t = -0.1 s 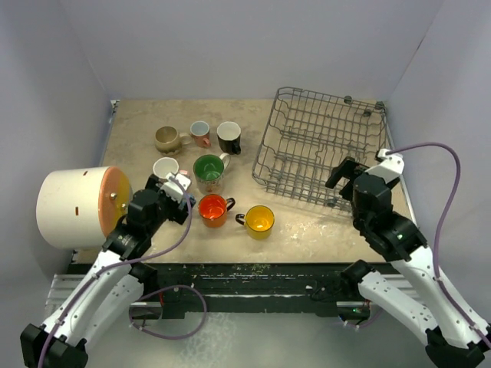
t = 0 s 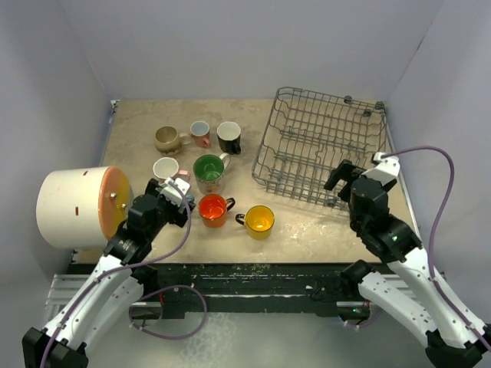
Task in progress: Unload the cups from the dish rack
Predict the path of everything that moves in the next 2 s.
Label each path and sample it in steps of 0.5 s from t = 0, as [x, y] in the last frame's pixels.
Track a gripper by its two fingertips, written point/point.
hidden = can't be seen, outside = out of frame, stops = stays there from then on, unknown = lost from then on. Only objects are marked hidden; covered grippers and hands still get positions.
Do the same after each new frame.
robot's left gripper: [163, 189]/[187, 204] [161, 194]/[186, 205] [152, 199]/[178, 206] stops
robot's right gripper: [334, 170]/[363, 180] [346, 184]/[374, 193] [340, 188]/[369, 195] [333, 194]/[362, 199] [336, 190]/[365, 197]

